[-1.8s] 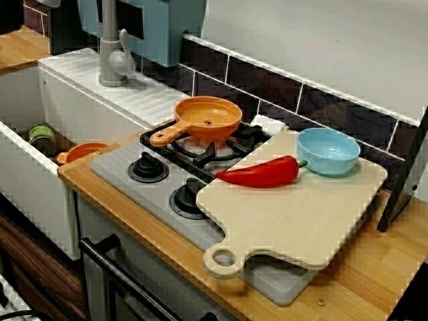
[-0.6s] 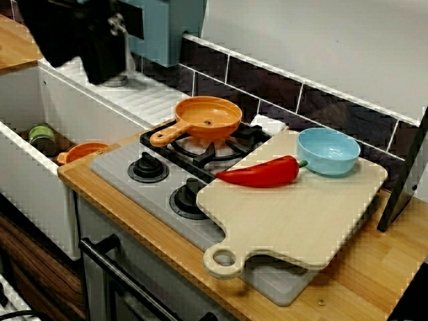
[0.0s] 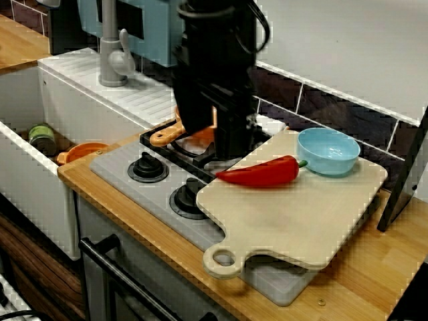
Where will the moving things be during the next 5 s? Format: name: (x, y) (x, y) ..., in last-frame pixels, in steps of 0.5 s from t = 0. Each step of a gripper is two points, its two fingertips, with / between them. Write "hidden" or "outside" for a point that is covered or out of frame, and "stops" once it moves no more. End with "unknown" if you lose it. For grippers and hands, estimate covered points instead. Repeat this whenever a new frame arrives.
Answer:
black robot gripper: (195, 131)/(228, 158) (220, 128)/(251, 153) (245, 126)/(273, 148) (258, 132)/(285, 154) (263, 140)/(287, 163) (263, 140)/(287, 164) (264, 139)/(288, 162) (270, 137)/(294, 163) (273, 142)/(295, 170) (270, 152)/(290, 179) (268, 160)/(285, 186)

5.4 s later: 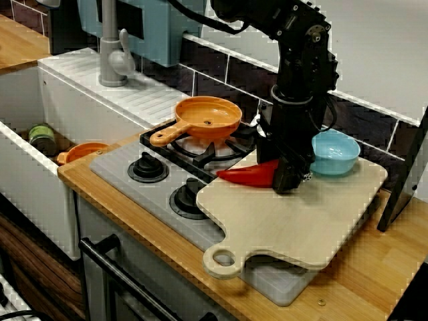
red chili pepper: (263, 173) (247, 145) (231, 118) (215, 91) (202, 96) (190, 108) (188, 111) stops
black robot gripper: (266, 167)/(282, 191) (249, 140)/(265, 162) (233, 113)/(249, 132) (216, 86)/(233, 103) (201, 87)/(221, 104) (187, 95)/(211, 113) (206, 100)/(232, 118) (233, 103)/(262, 122) (260, 107)/(292, 126) (284, 113)/(317, 132) (285, 122)/(319, 141)

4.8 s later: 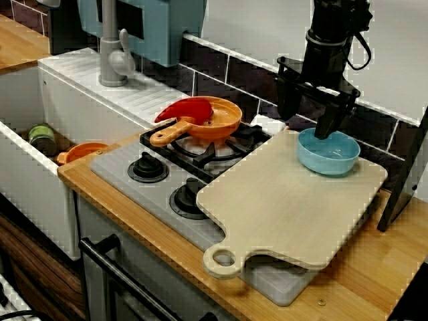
light blue bowl: (328, 152) (328, 152) (328, 152) (328, 152) (328, 152) (327, 153) (324, 156) (312, 159) (294, 163) (278, 167) (261, 171)
black robot gripper: (285, 120)/(320, 138) (284, 125)/(319, 144) (284, 130)/(319, 148) (282, 134)/(317, 151) (280, 138)/(314, 154) (284, 142)/(308, 151) (290, 146)/(300, 150) (277, 148)/(287, 152) (259, 150)/(268, 154) (243, 153)/(252, 157) (227, 155)/(236, 160)

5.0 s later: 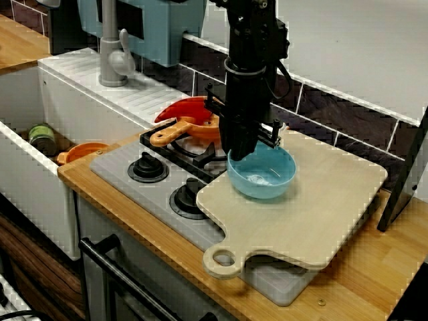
light blue bowl: (261, 171) (254, 173) (246, 175) stops
black robot gripper: (227, 155)/(236, 160) (222, 152)/(236, 160) (217, 149)/(235, 159) (214, 138)/(240, 153) (208, 125)/(240, 144) (196, 118)/(227, 138) (182, 127)/(210, 147) (177, 140)/(201, 163) (169, 157)/(191, 182) (171, 168)/(194, 195) (175, 176)/(197, 205)

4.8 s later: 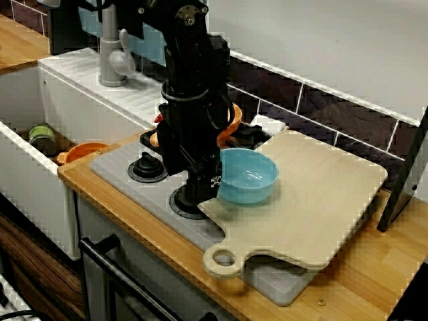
light blue bowl: (243, 176) (243, 176) (248, 175) (258, 172) (269, 170) (284, 165) (296, 161) (304, 158) (311, 155) (317, 153) (320, 151)
black robot gripper: (173, 174)/(195, 203) (177, 179)/(199, 208) (185, 183)/(205, 208) (201, 184)/(215, 201) (218, 186)/(226, 194) (237, 183)/(244, 187) (250, 181)/(257, 185) (260, 176)/(267, 180) (267, 167)/(274, 170) (272, 162)/(280, 166) (269, 156)/(281, 161)

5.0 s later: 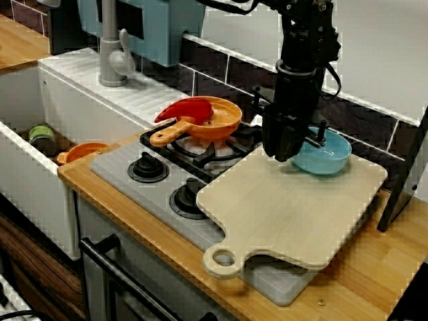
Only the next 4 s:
black robot gripper: (269, 156)/(281, 161) (233, 130)/(252, 140) (196, 103)/(223, 119) (180, 92)/(210, 110) (177, 91)/(206, 107) (175, 90)/(204, 106) (176, 91)/(204, 108) (177, 97)/(204, 115) (178, 105)/(205, 126)

